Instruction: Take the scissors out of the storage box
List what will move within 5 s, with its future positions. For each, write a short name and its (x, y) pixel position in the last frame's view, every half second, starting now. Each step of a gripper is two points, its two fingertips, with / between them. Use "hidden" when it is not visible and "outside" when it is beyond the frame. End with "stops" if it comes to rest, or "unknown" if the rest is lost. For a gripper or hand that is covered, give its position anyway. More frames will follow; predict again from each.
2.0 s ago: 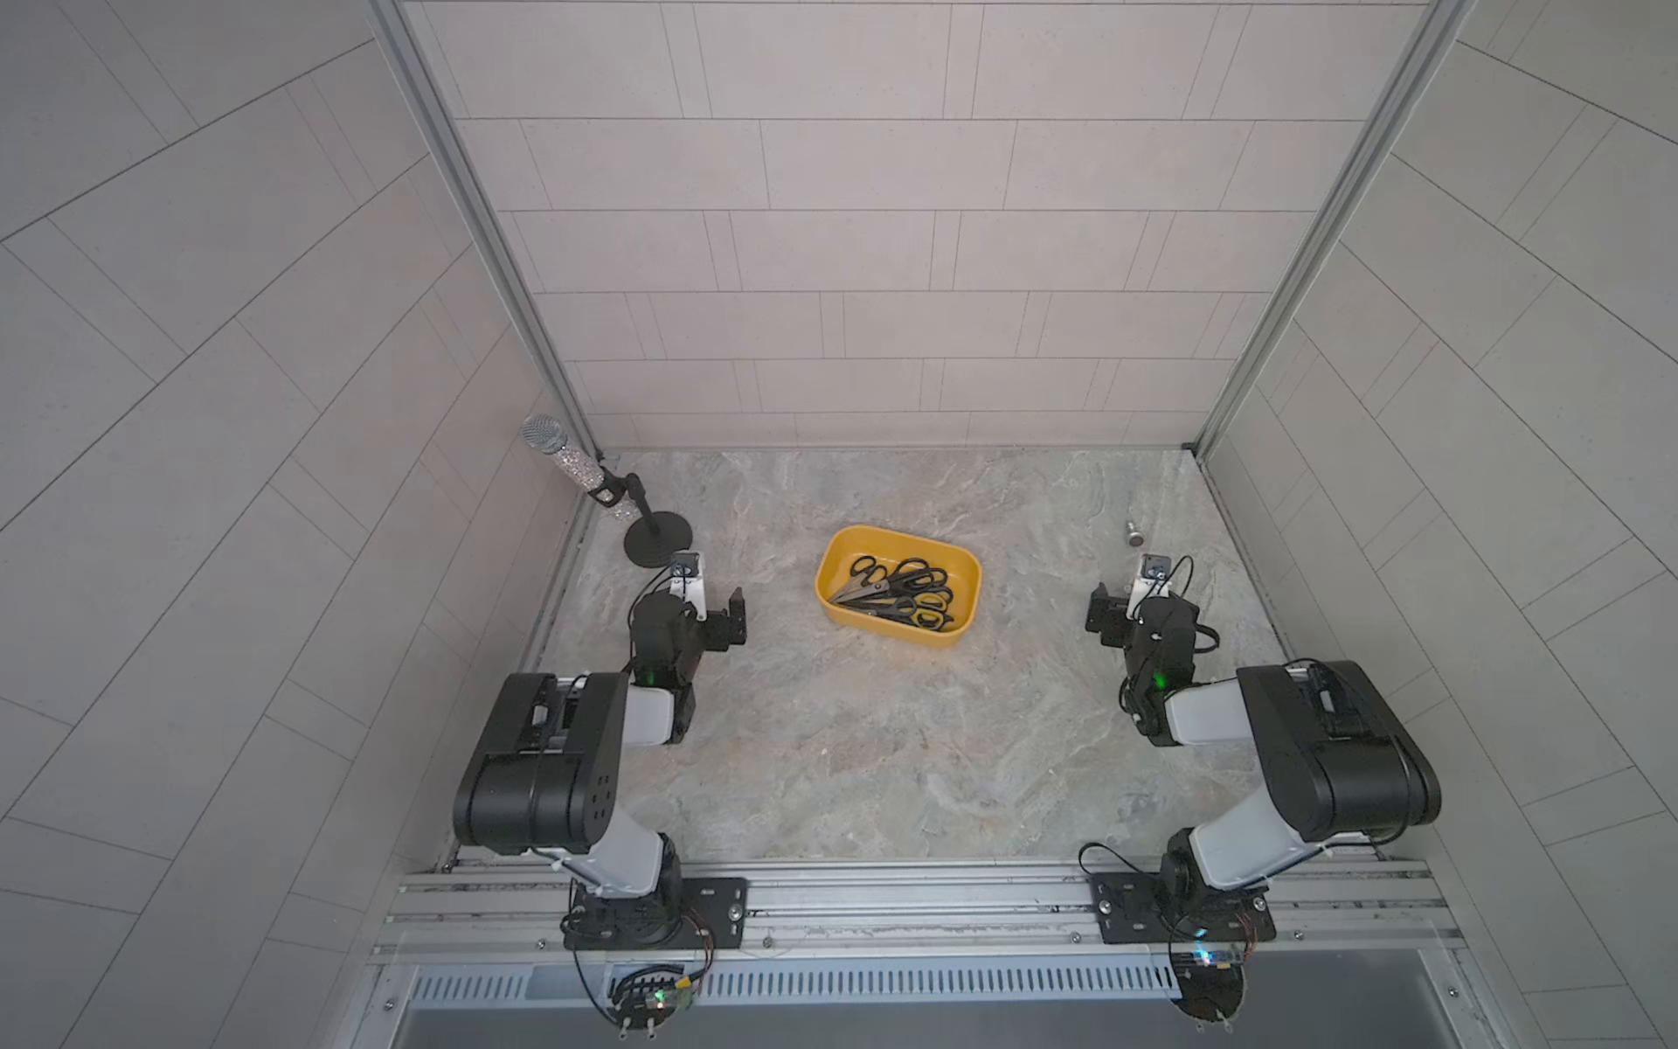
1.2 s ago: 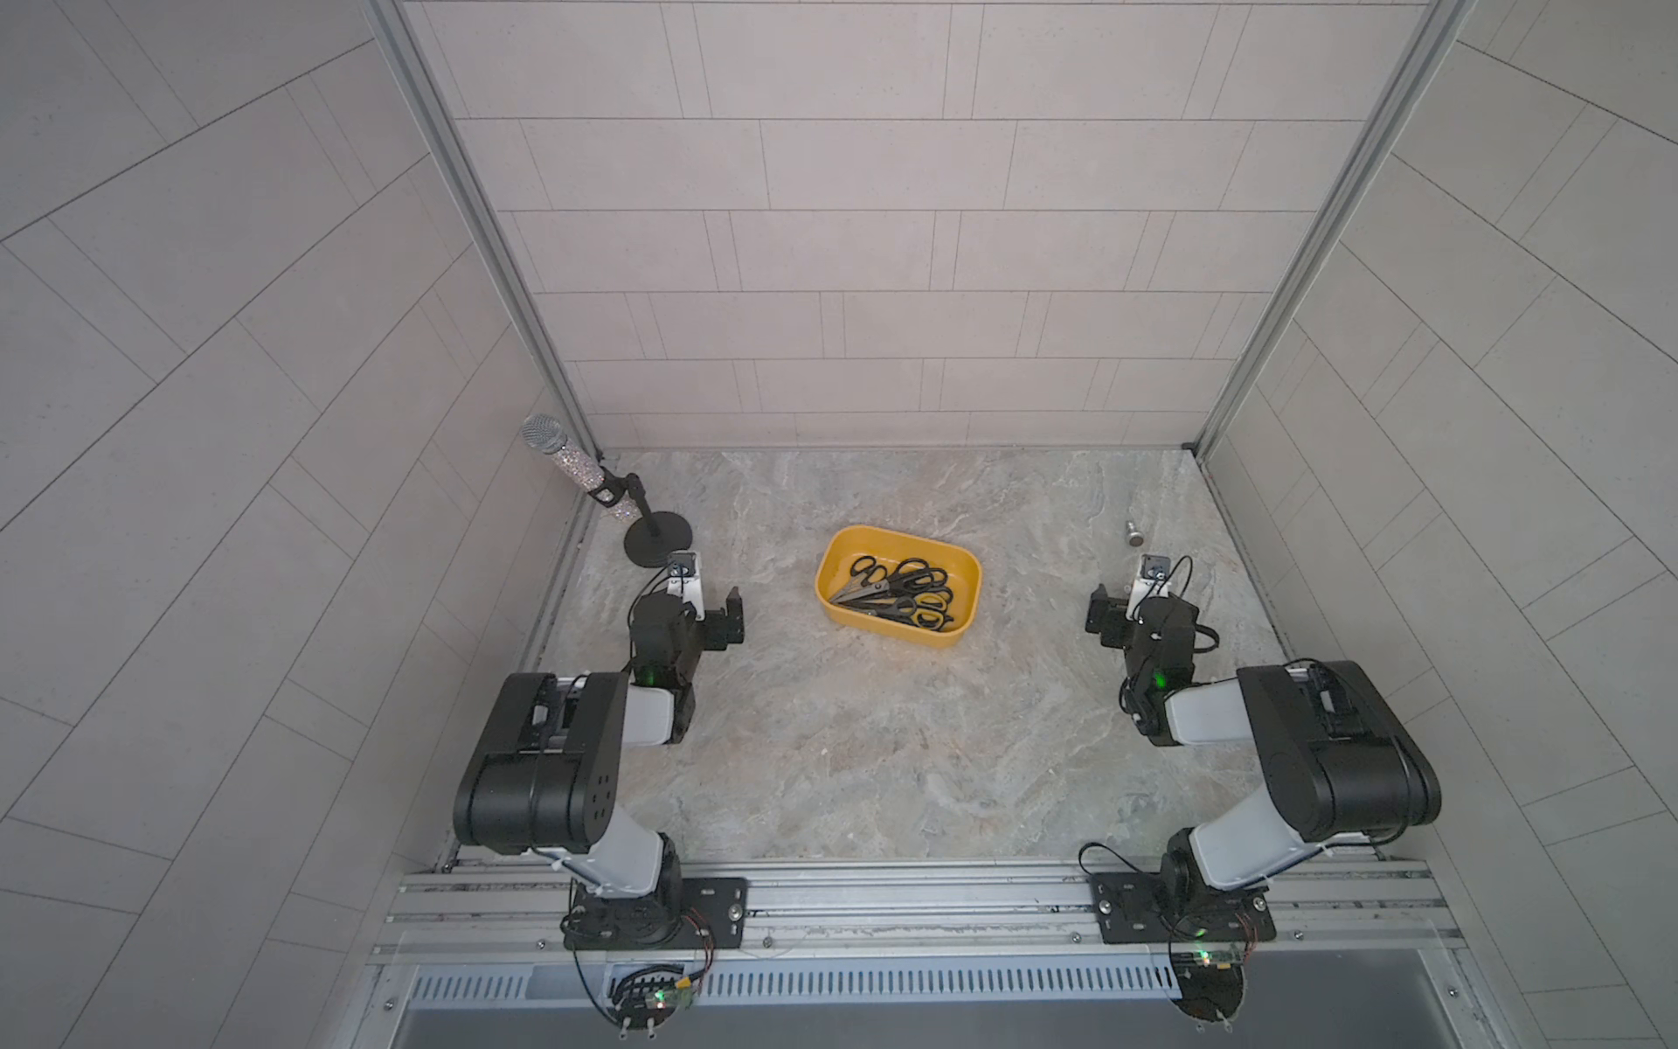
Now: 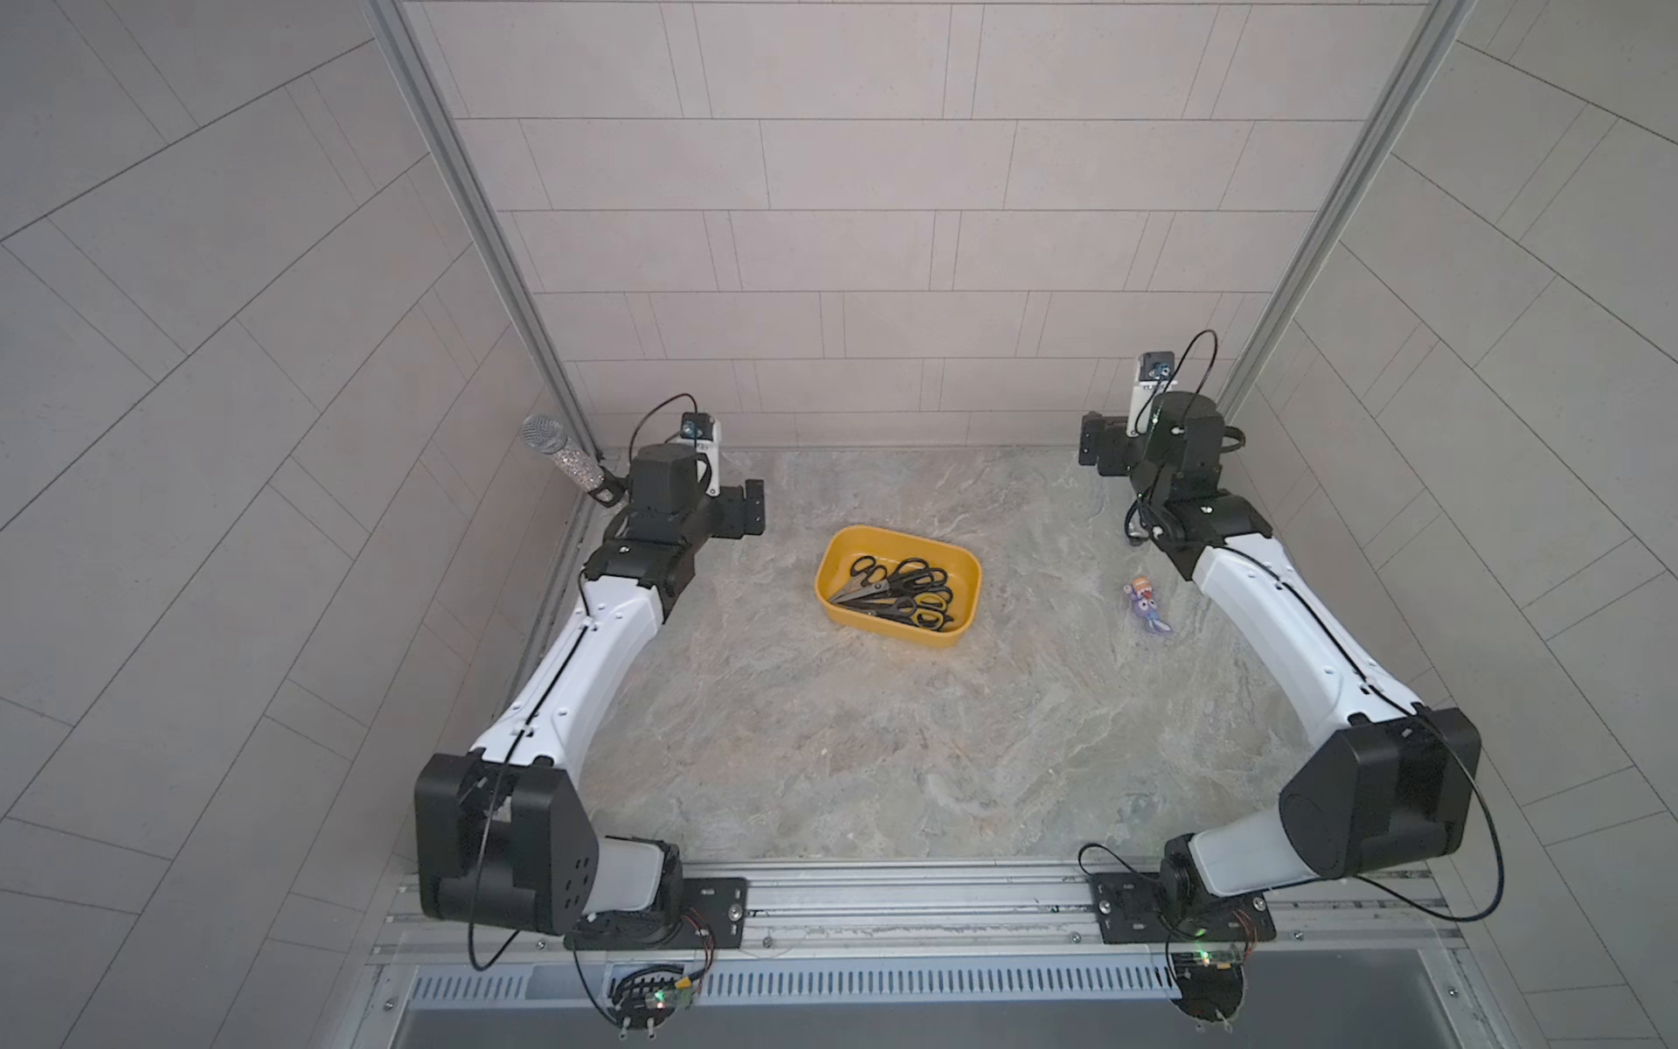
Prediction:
yellow storage box: (899, 582) (899, 582) (899, 582) (900, 583) (904, 587) (901, 569) (898, 583) (898, 597) (925, 608) (923, 603) (917, 587)
left gripper: (689, 472)/(726, 472) (750, 522)/(776, 535) (806, 557)/(828, 568) (831, 576)/(848, 586) (829, 572)/(840, 581) (831, 548)/(841, 552) (831, 545)/(841, 548) (844, 544)/(854, 549) (873, 550)/(881, 555) (873, 545)/(881, 551) (869, 535)/(877, 540)
right gripper: (1125, 425)/(1162, 427) (1062, 464)/(1093, 459) (1000, 508)/(1027, 500) (979, 515)/(1005, 507) (982, 521)/(1009, 513) (986, 525)/(1012, 517) (983, 532)/(1009, 523) (973, 551)/(996, 541) stops

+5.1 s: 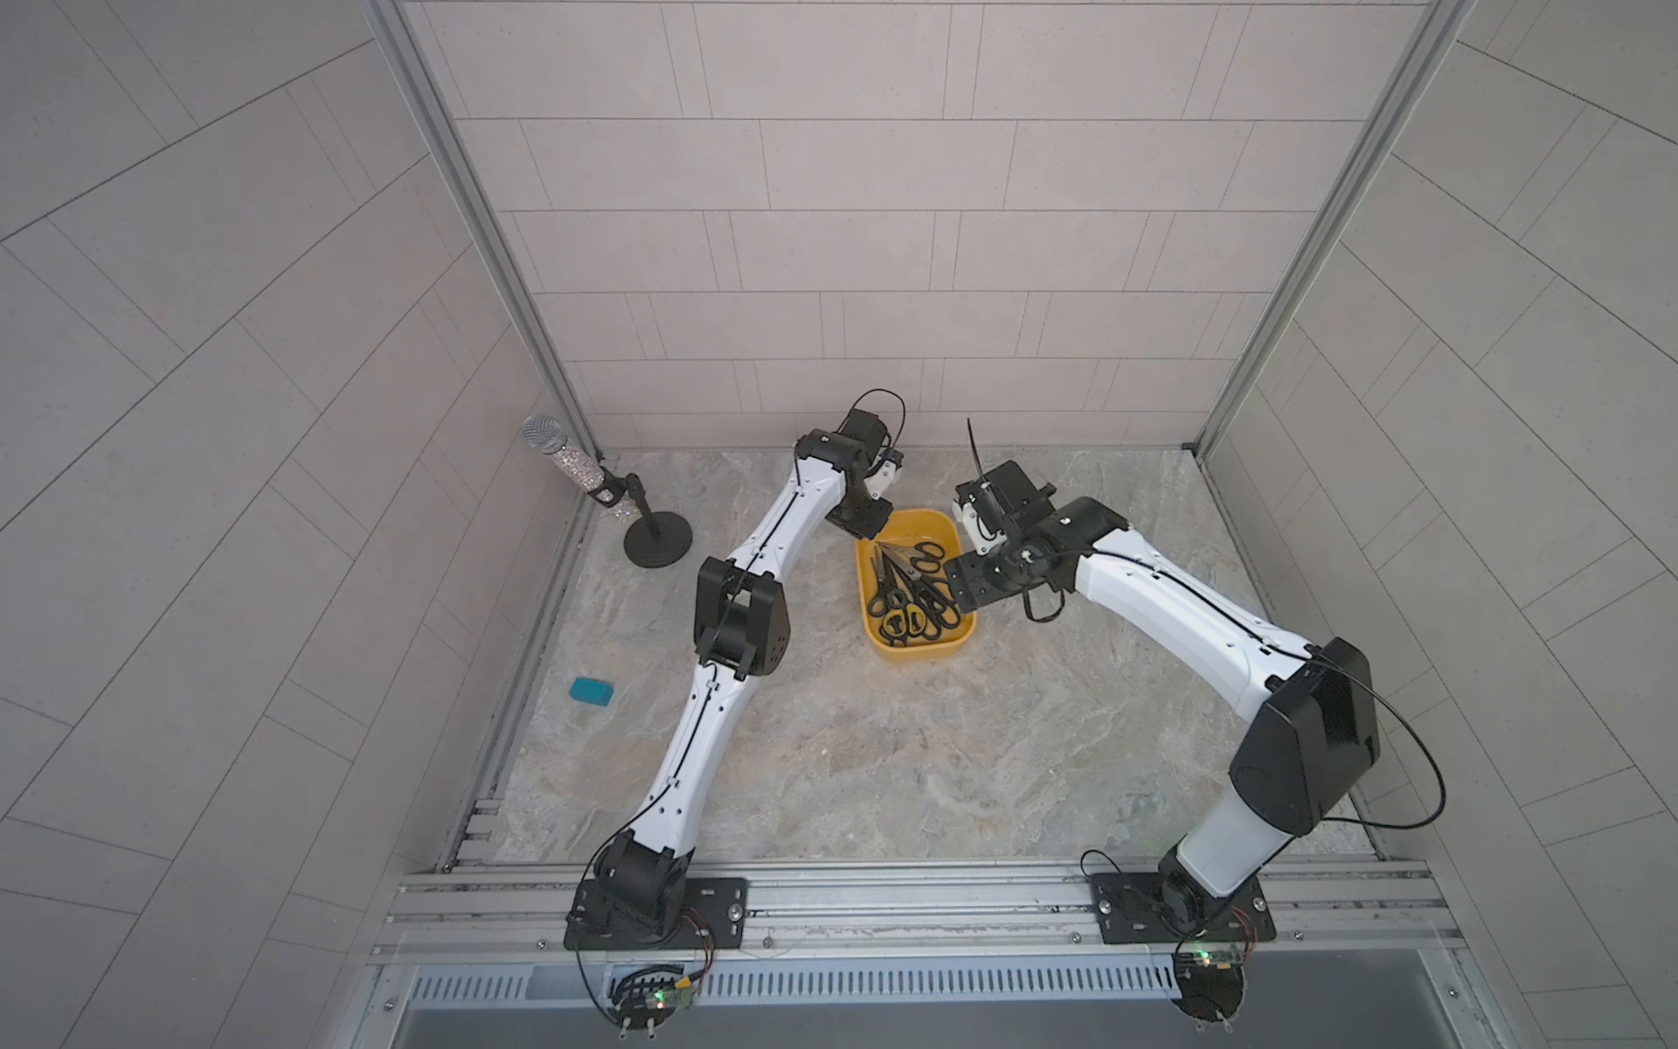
left gripper: (868, 532)/(876, 538) (860, 522)/(871, 527) (859, 526)/(876, 531) (878, 550)/(896, 557) (887, 559)/(906, 567) (884, 565)/(903, 573) stops
right gripper: (965, 564)/(989, 553) (960, 569)/(983, 559) (986, 553)/(1011, 545) (1017, 540)/(1044, 535) (1018, 545)/(1044, 540) stops

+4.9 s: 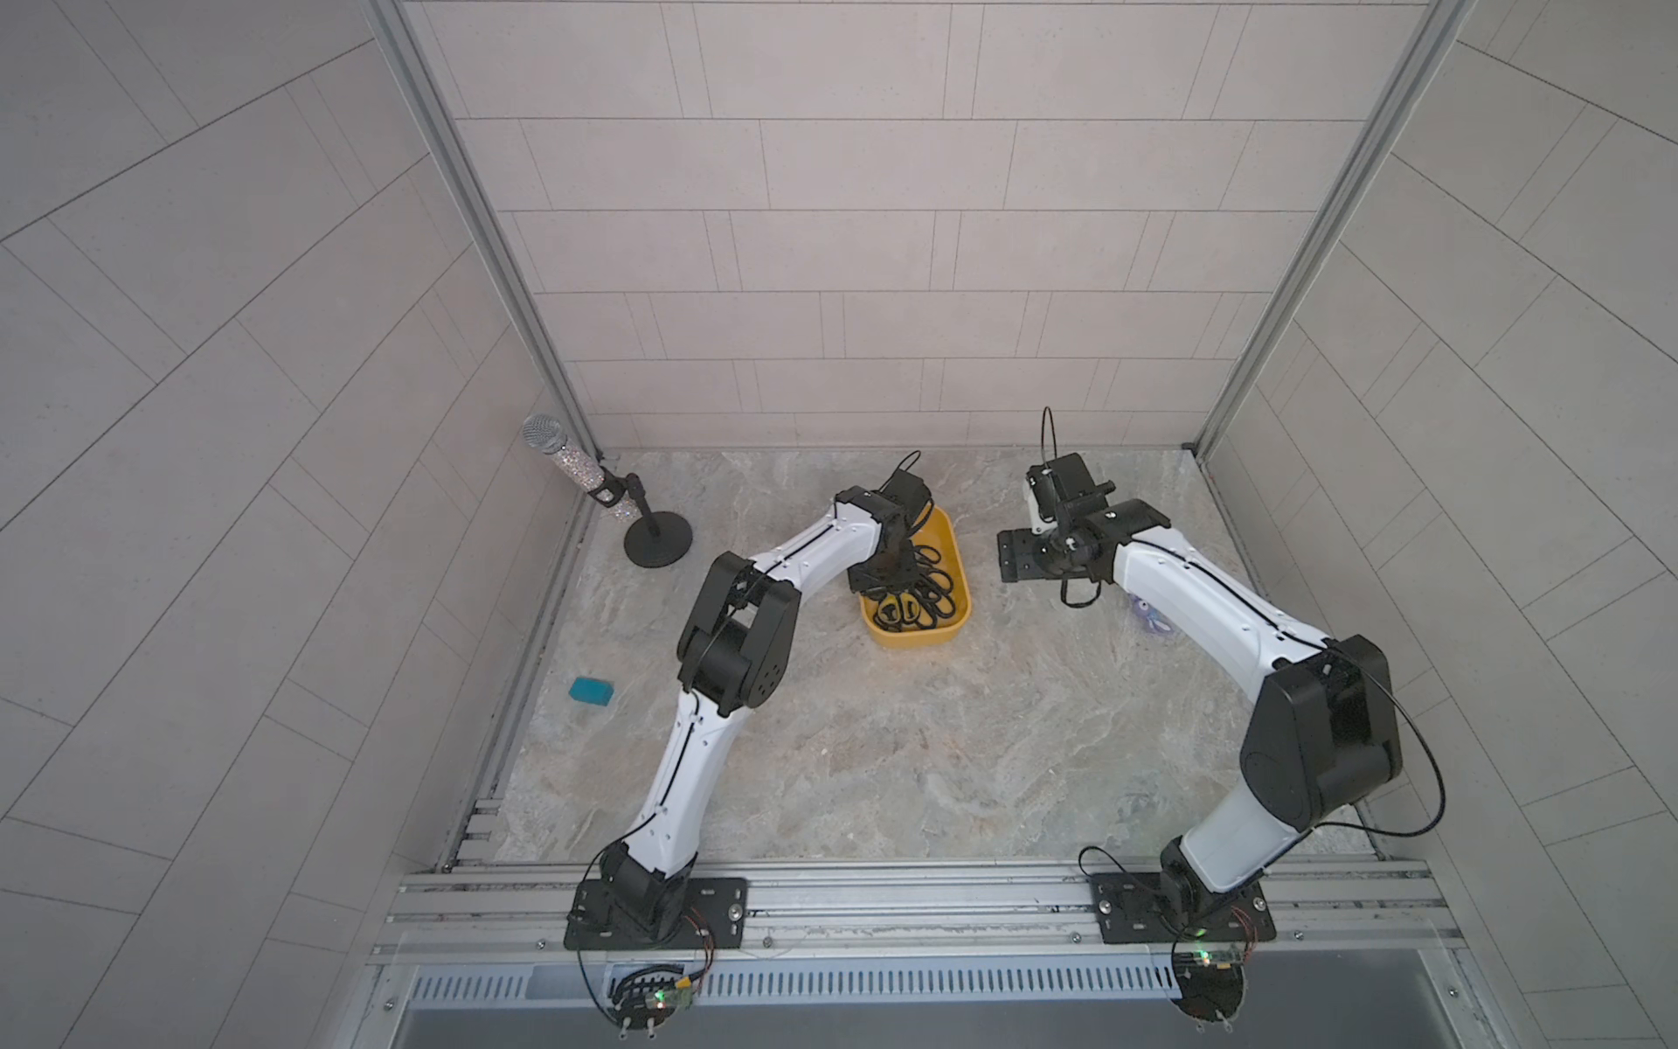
small black-handled scissors: (905, 577) (891, 579) (886, 574) hidden hidden (815, 669) stops
left gripper: (891, 572)/(899, 577) (881, 573)/(889, 578) (877, 565)/(885, 570) (851, 573)/(858, 576) (813, 637)/(821, 639) (813, 659)/(821, 662) (810, 663)/(829, 666) (815, 622)/(834, 624) (844, 566)/(863, 569) (844, 572)/(855, 574) (860, 548)/(871, 551)
right gripper: (1030, 543)/(1057, 538) (1030, 539)/(1057, 534) (1030, 534)/(1056, 529) (1020, 531)/(1047, 526) (990, 538)/(1016, 532) (984, 538)/(1011, 532) (983, 535)/(1009, 530) (983, 535)/(1009, 530) (994, 535)/(1020, 530) (996, 535)/(1023, 530) (973, 524)/(998, 517)

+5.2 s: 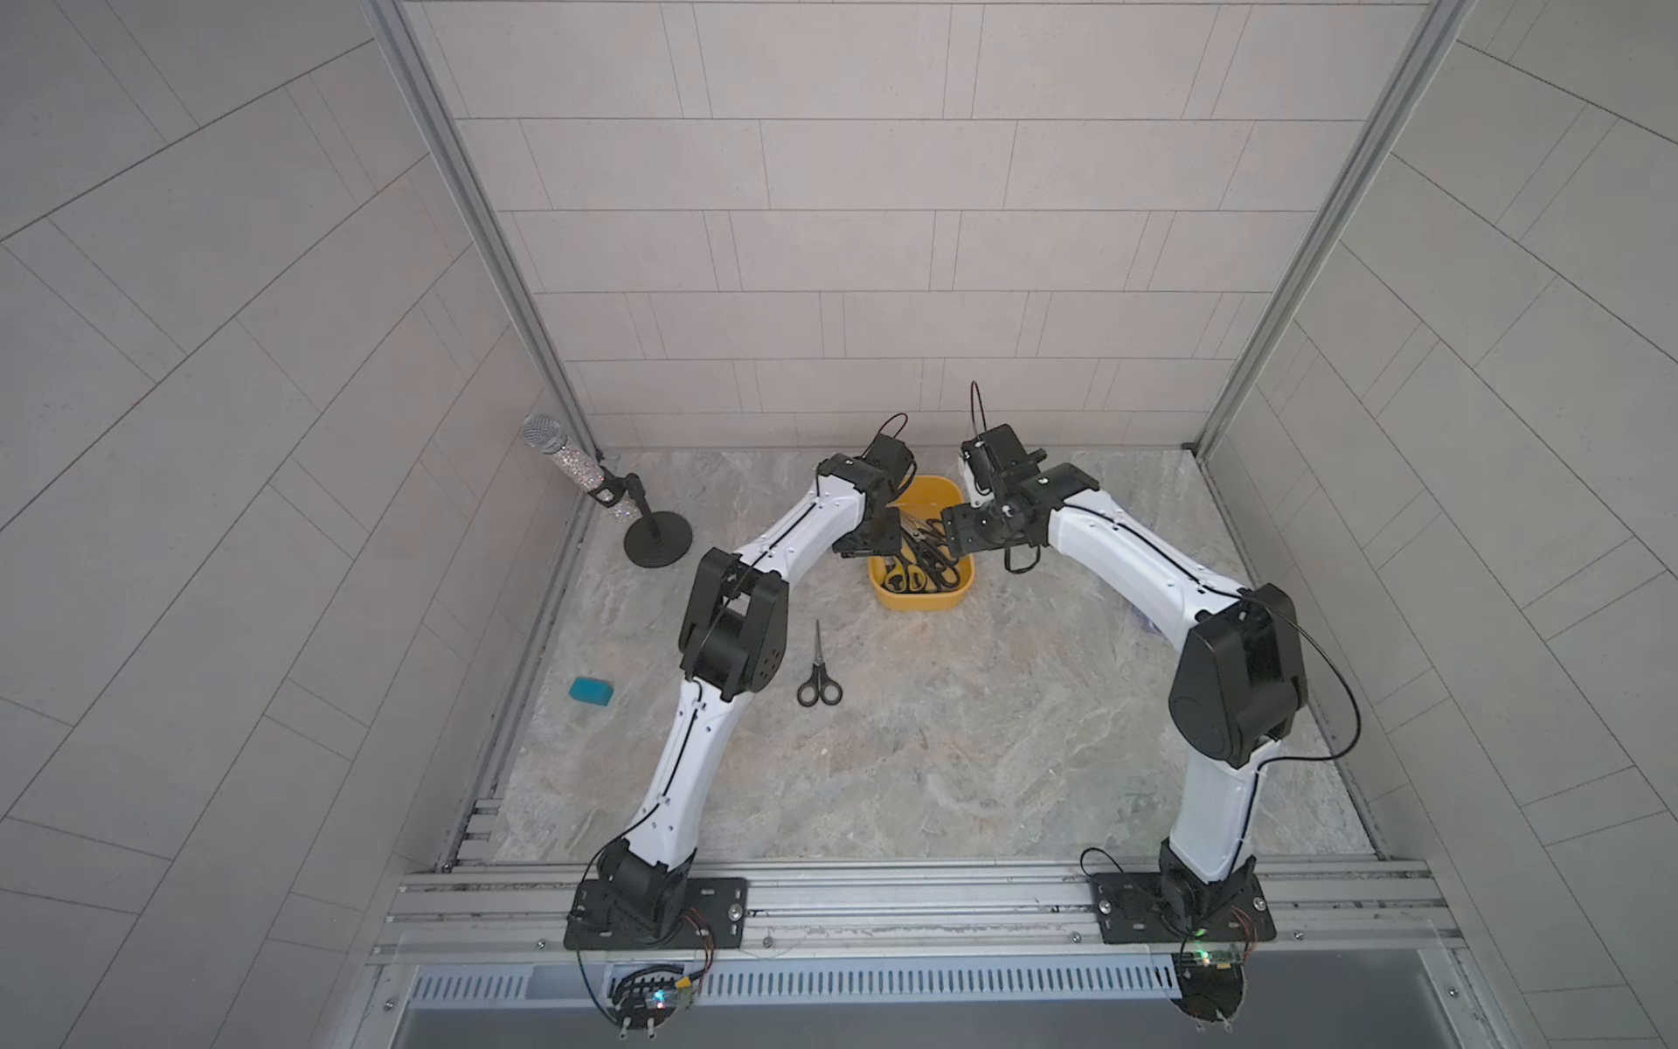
large black-handled scissors: (928, 553) (928, 553) (928, 553) (929, 553) (930, 553) (930, 553) (926, 553) (926, 551) (914, 562) (898, 578) (880, 625)
left gripper: (868, 538)/(878, 540) (836, 507)/(855, 510) (797, 522)/(818, 525) (788, 524)/(809, 527) (784, 524)/(805, 527) (780, 524)/(801, 527) (776, 524)/(797, 527) (780, 526)/(801, 529) (775, 523)/(796, 526) (766, 517)/(787, 520) (758, 518)/(779, 521)
right gripper: (962, 519)/(986, 511) (933, 515)/(954, 507) (933, 528)/(954, 520) (930, 536)/(949, 529) (926, 543)/(943, 537) (922, 548)/(937, 543) (920, 548)/(929, 545) (920, 546)/(928, 544) (910, 556)/(918, 553) (895, 571)/(903, 568) (877, 619)/(885, 616)

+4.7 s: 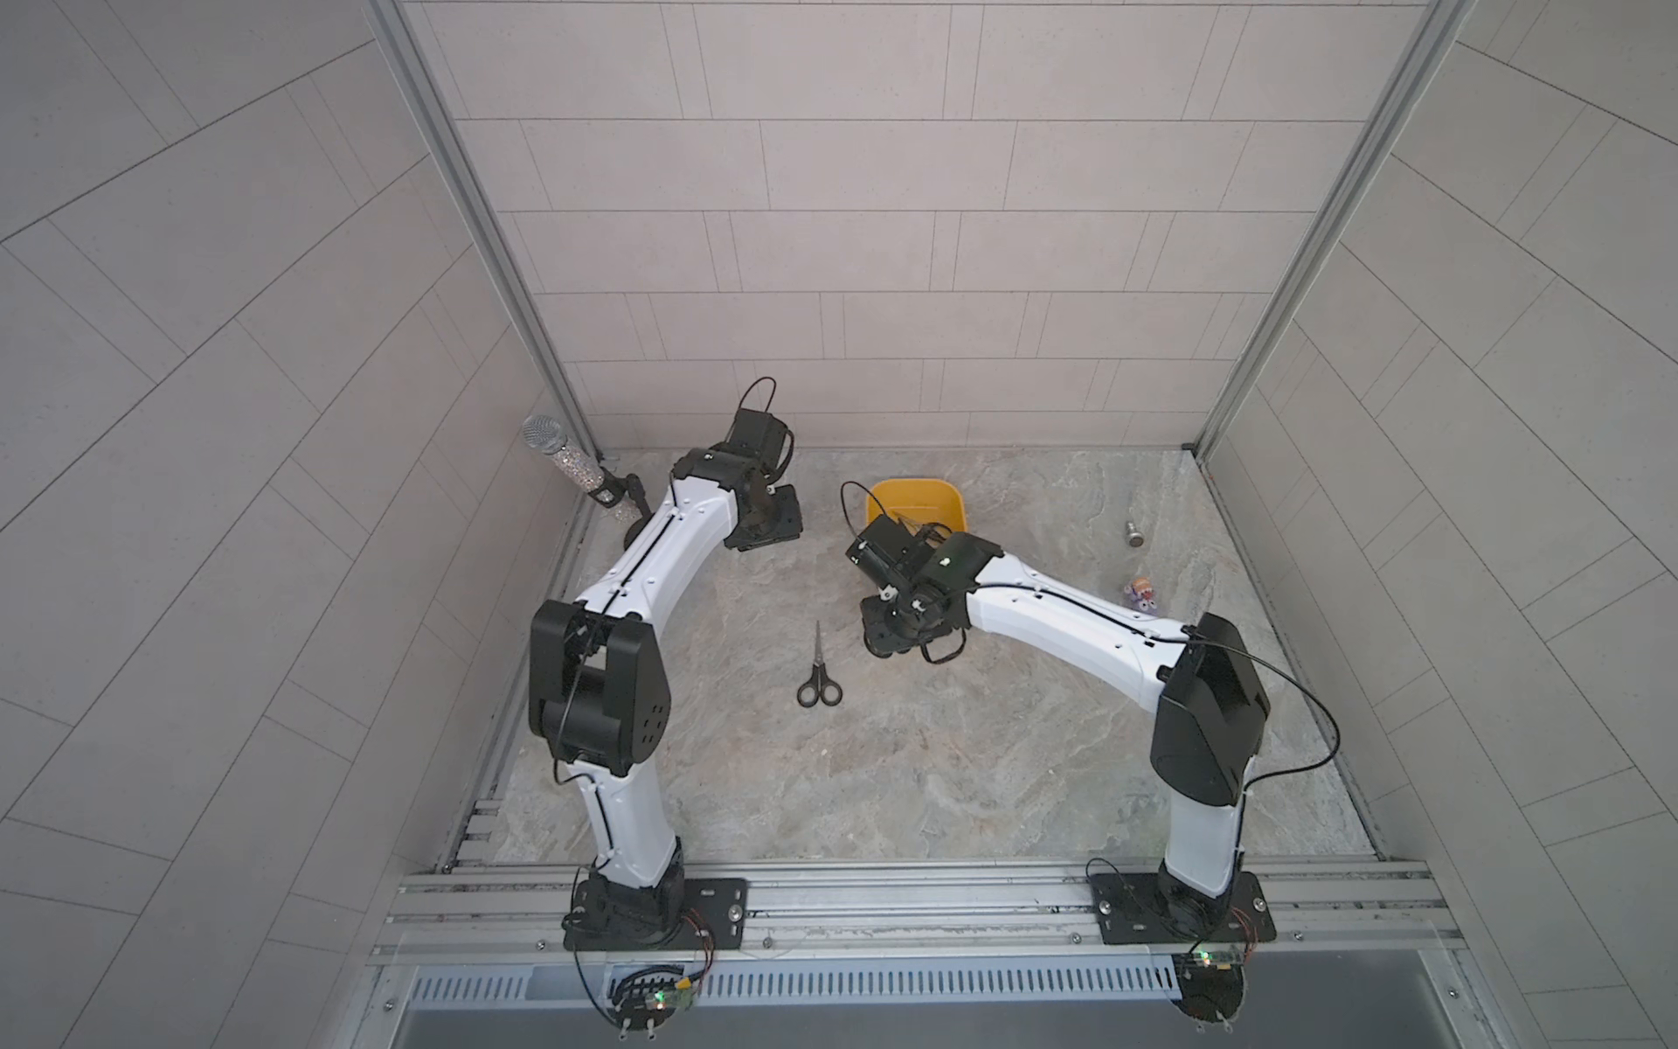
large black-handled scissors: (884, 611) (878, 632) (873, 653) (870, 661) stops
left gripper: (760, 517)/(781, 519) (756, 519)/(777, 522) (752, 522)/(773, 524) (751, 522)/(772, 524) (750, 522)/(771, 524) (750, 522)/(771, 524) (844, 528)/(865, 532) (890, 540)/(909, 545) (897, 558)/(913, 563) stops
right gripper: (881, 603)/(889, 601) (876, 627)/(884, 624) (871, 650)/(878, 648) (866, 660)/(874, 657) (862, 669)/(871, 666) (857, 661)/(878, 658) (967, 596)/(988, 595) (1008, 573)/(1029, 574) stops

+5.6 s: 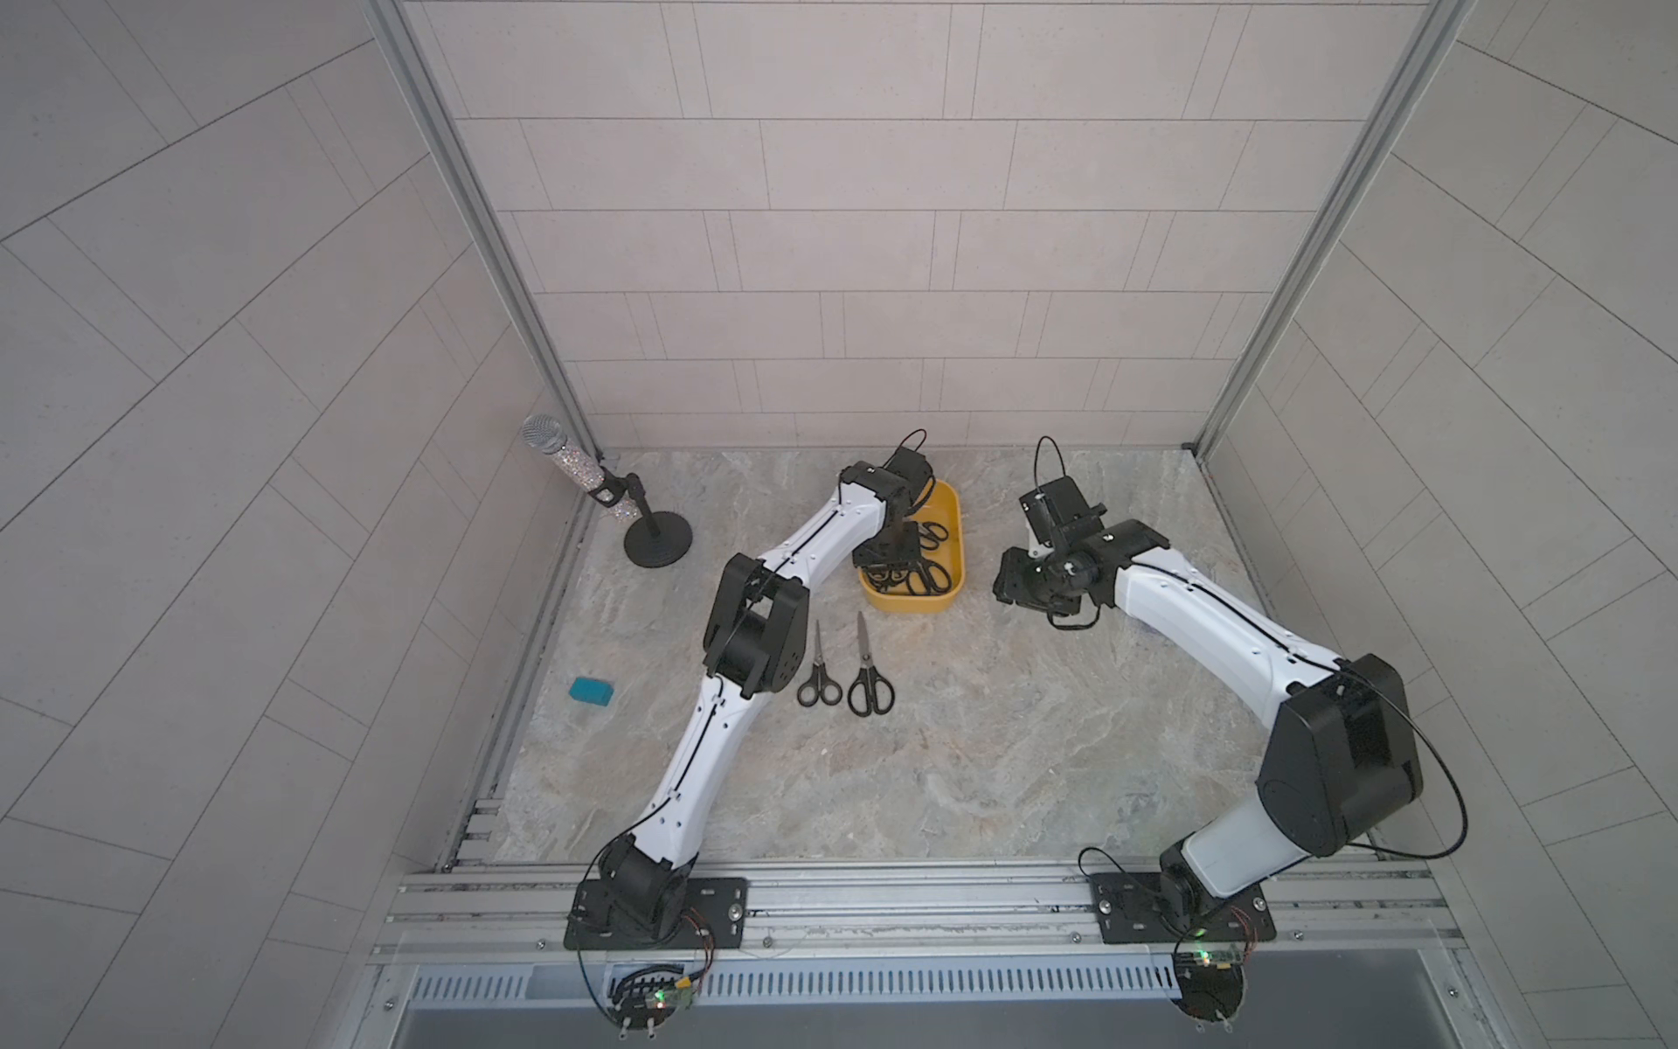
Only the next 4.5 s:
slim black scissors: (889, 559) (889, 554) (897, 610) (899, 669) (906, 679) (915, 687) stops
left gripper: (886, 559)/(894, 561) (891, 547)/(899, 550) (896, 604)/(904, 607) (896, 661)/(904, 664) (904, 673)/(912, 675) (913, 682)/(921, 684) (919, 682)/(927, 684) stops
right gripper: (1009, 572)/(1030, 574) (1019, 560)/(1040, 563) (1053, 551)/(1074, 554) (1055, 555)/(1076, 557) (1049, 560)/(1070, 562) stops

